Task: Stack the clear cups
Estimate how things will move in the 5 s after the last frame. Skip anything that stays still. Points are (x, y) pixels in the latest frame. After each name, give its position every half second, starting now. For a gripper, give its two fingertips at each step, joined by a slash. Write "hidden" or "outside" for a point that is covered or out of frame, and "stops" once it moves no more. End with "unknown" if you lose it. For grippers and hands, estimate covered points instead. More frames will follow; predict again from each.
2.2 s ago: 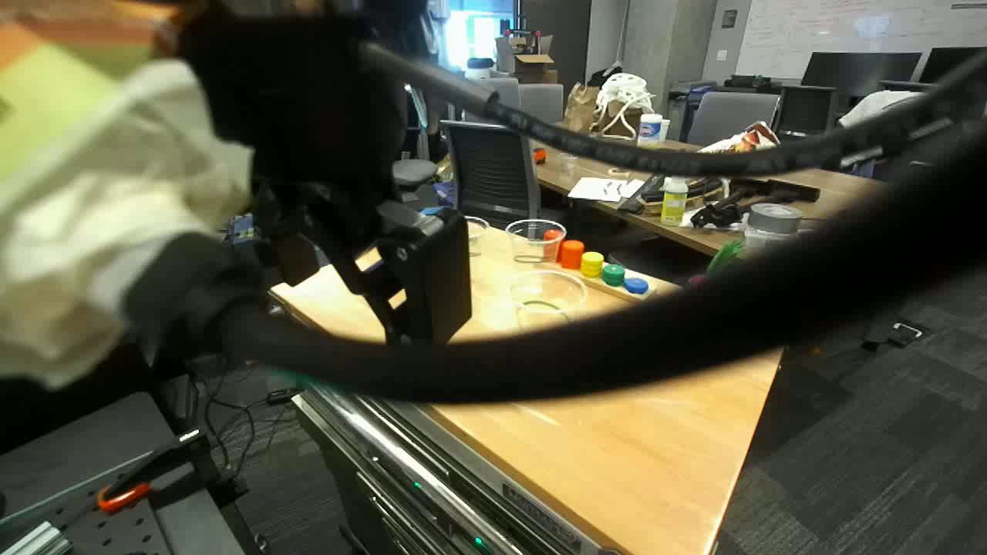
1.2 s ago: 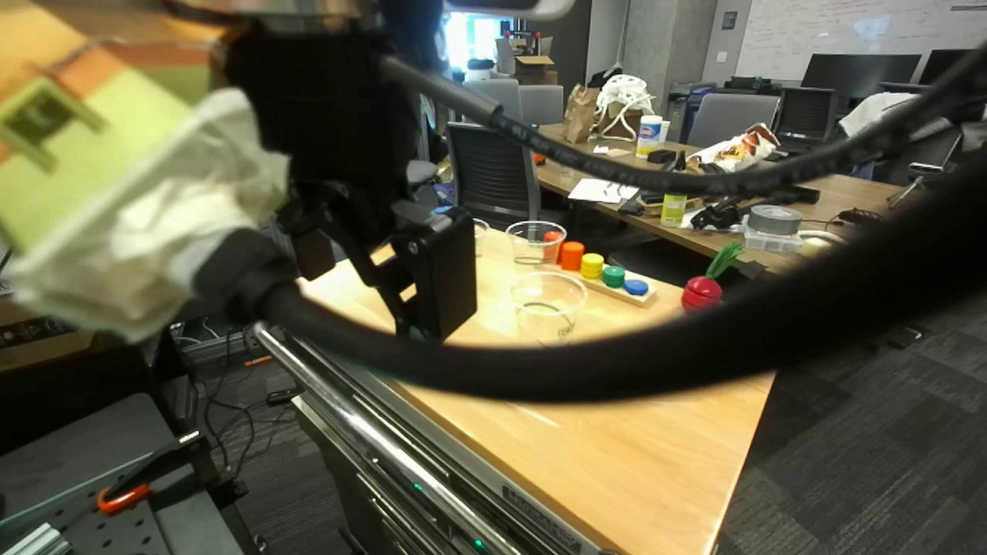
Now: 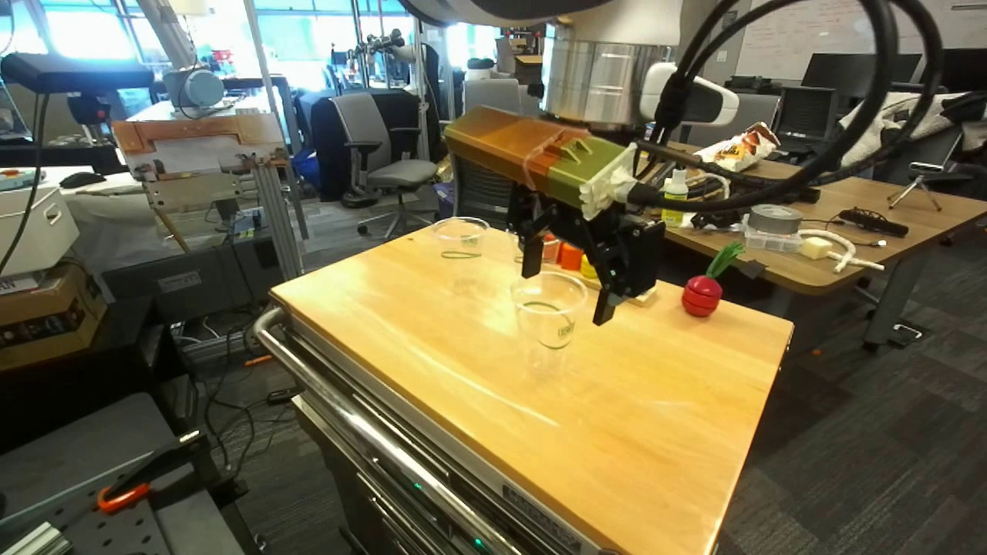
clear plastic cup with green logo: (547, 324) (547, 324) (546, 325) (544, 324) (540, 308) (526, 251) (522, 201) (538, 197) (533, 214) (528, 230) (529, 244)
gripper: (600, 320)/(533, 278) (587, 332)/(528, 290) (568, 351)/(530, 318) (559, 328)/(553, 323) (565, 320)/(562, 318) (540, 238)/(537, 236) (538, 182)/(536, 181) (559, 188)/(556, 187) (550, 185)/(548, 184) (542, 214)/(540, 212) (561, 226)/(538, 211)

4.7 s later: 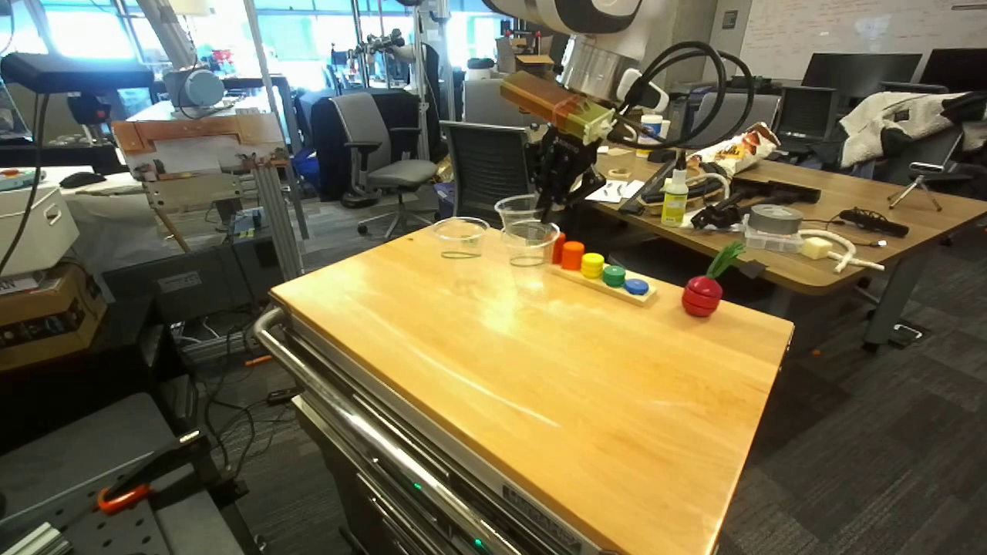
clear plastic cup with green logo: (526, 236) (531, 249) (532, 253) (532, 253) (532, 253) (531, 253) (531, 251) (534, 252) (547, 250) (516, 201) (458, 182)
clear plastic cup with green logo: (531, 257) (532, 257) (532, 257) (532, 257) (532, 257) (531, 257) (531, 255) (534, 257) (547, 254) (517, 207) (459, 188)
gripper: (545, 223)/(540, 220) (569, 219)/(538, 199) (592, 193)/(544, 170) (598, 241)/(551, 214) (583, 251)/(540, 224) (571, 277)/(532, 248) (557, 262)/(542, 251) (558, 257)/(556, 255) (572, 254)/(569, 252) (541, 199)/(539, 198) (466, 163)/(464, 162)

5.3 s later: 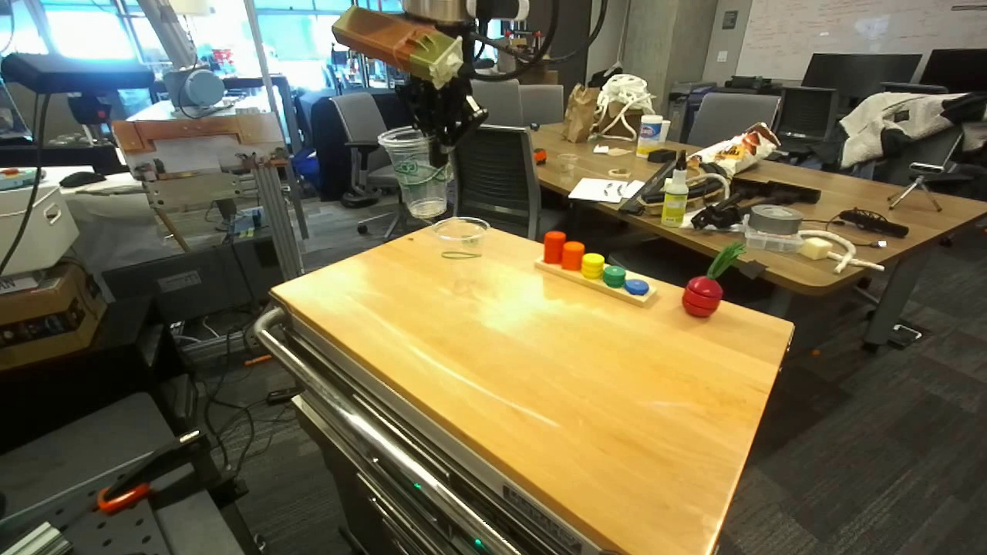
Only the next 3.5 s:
clear plastic cup with green logo: (418, 171) (431, 181) (443, 180) (451, 184) (456, 221) (460, 249) stops
clear plastic cup with green logo: (419, 177) (432, 187) (444, 186) (453, 190) (457, 226) (460, 253) stops
gripper: (441, 166)/(438, 165) (450, 183)/(448, 182) (464, 176)/(462, 175) (473, 182)/(471, 181) (476, 207)/(473, 205) (490, 213)/(462, 198) (525, 205)/(472, 191) (558, 187)/(482, 176)

